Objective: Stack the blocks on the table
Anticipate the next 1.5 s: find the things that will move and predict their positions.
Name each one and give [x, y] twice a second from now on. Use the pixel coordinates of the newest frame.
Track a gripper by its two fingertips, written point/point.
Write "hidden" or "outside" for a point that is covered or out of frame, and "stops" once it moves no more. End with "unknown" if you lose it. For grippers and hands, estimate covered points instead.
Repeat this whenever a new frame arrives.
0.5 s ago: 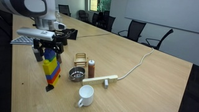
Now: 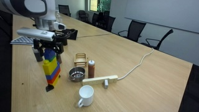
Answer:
gripper: [58, 59]/[43, 56] [58, 58]/[44, 56] [59, 52]/[44, 50] [59, 38]/[44, 38]

